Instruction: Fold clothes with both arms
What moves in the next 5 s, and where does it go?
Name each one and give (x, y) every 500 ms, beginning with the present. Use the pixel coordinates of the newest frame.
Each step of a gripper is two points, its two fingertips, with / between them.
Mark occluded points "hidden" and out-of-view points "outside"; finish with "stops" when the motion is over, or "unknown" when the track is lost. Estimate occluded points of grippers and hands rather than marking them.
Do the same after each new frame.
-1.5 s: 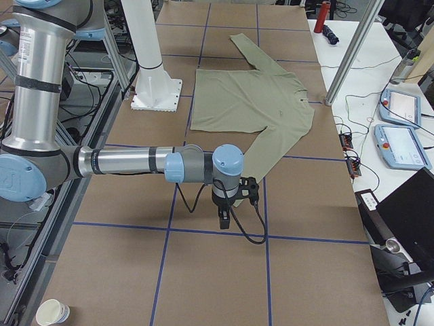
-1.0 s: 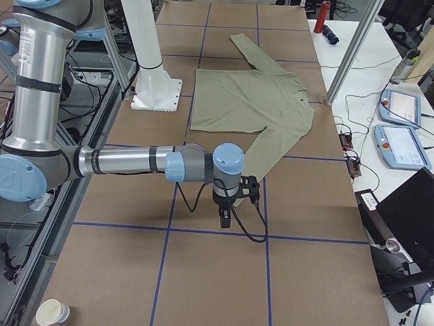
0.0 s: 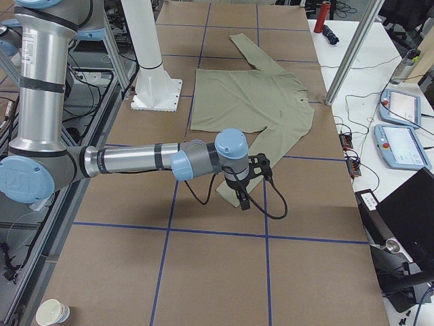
robot's right gripper: (238, 184)/(245, 206) (240, 181)/(242, 202) (242, 192)/(242, 210) (238, 191)/(239, 207) (236, 194)/(237, 208) (235, 195)/(236, 209) (235, 196)/(236, 209) (235, 197)/(236, 209) (236, 196)/(237, 205) (236, 196)/(236, 197) (239, 183)/(239, 184)

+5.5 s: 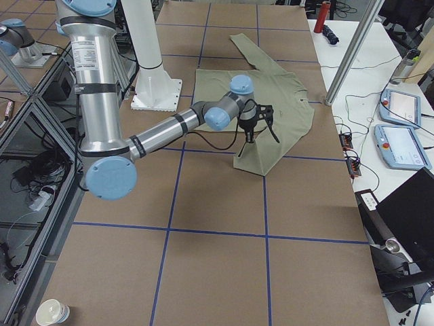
robot's left gripper: outside outside outside outside outside outside outside outside/(246, 0) (244, 16)/(236, 22) (239, 29)/(232, 35) (236, 33)/(229, 40)
robot's right gripper: (251, 144)/(251, 145) (263, 97)/(263, 97) (273, 60)/(273, 61) (267, 54)/(267, 54) (264, 54)/(264, 55) (270, 45)/(266, 53) (285, 49)/(282, 59) (295, 80)/(298, 92) (284, 120)/(291, 136) (268, 144)/(275, 161) (265, 147)/(272, 164)

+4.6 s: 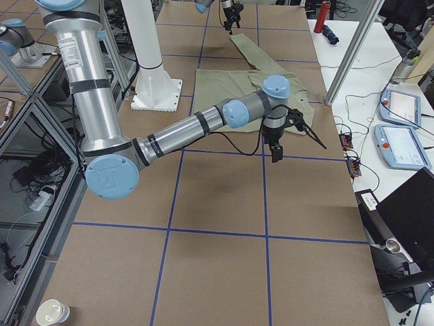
robot's left gripper: (238, 29)/(231, 36) (236, 33)/(229, 40) (234, 36)/(230, 39) (233, 36)/(230, 40) (232, 38)/(231, 39) (236, 35)/(236, 35) (253, 31)/(252, 32) (264, 40)/(264, 40) (260, 61)/(260, 61) (262, 82)/(262, 82) (262, 94)/(262, 94)
robot's right gripper: (267, 144)/(275, 161) (265, 147)/(272, 164) (265, 147)/(272, 165) (265, 148)/(272, 165) (265, 147)/(272, 164) (264, 150)/(271, 167) (258, 166)/(266, 184) (248, 182)/(256, 202) (244, 187)/(252, 208) stops

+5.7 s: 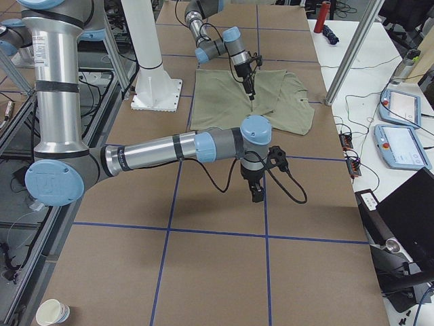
robot's left gripper: (254, 96)/(253, 100) (260, 73)/(256, 79) (263, 47)/(256, 53) (265, 32)/(257, 38) stops
robot's right gripper: (246, 180)/(255, 201) (261, 154)/(271, 173) (268, 118)/(276, 132) (267, 102)/(271, 113) (266, 98)/(267, 105) (263, 98)/(264, 104) (264, 101)/(264, 105) (262, 104)/(263, 106) (263, 106)/(263, 106) (265, 106)/(265, 106) (269, 116)/(269, 116)

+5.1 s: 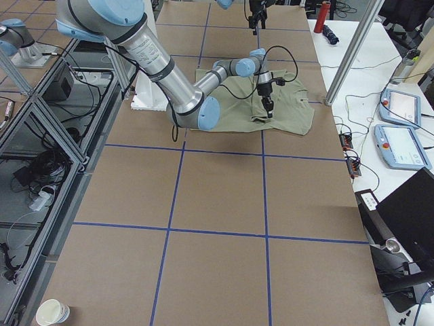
robot's left gripper: (263, 30)/(255, 36) (263, 30)/(255, 35) (261, 30)/(254, 36) (248, 40)/(243, 46) (229, 52)/(226, 57) (210, 63)/(210, 68) (204, 67)/(205, 70) (202, 67)/(203, 71) (200, 68)/(201, 72) stops
robot's right gripper: (270, 118)/(270, 118) (275, 123)/(275, 123) (273, 117)/(276, 121) (254, 109)/(256, 121) (228, 99)/(225, 114) (211, 97)/(206, 112) (208, 95)/(202, 110) stops

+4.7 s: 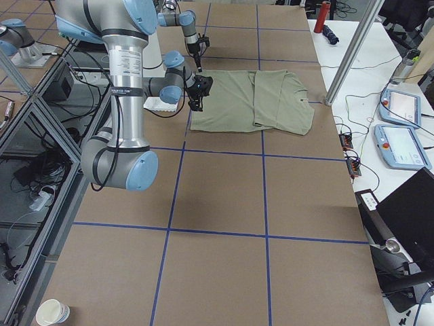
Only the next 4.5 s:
robot's left gripper: (200, 70)/(201, 73) (200, 70)/(201, 73) (199, 70)/(200, 73) (198, 71)/(198, 73) (198, 71)/(198, 71) (198, 68)/(198, 68) (199, 66)/(199, 66) (201, 65)/(201, 65) stops
robot's right gripper: (208, 96)/(202, 111) (208, 96)/(202, 111) (208, 96)/(202, 111) (208, 97)/(202, 112) (207, 99)/(201, 113) (205, 107)/(198, 119) (204, 111)/(196, 123) (199, 119)/(191, 132) (195, 121)/(190, 132) (195, 122)/(190, 132)

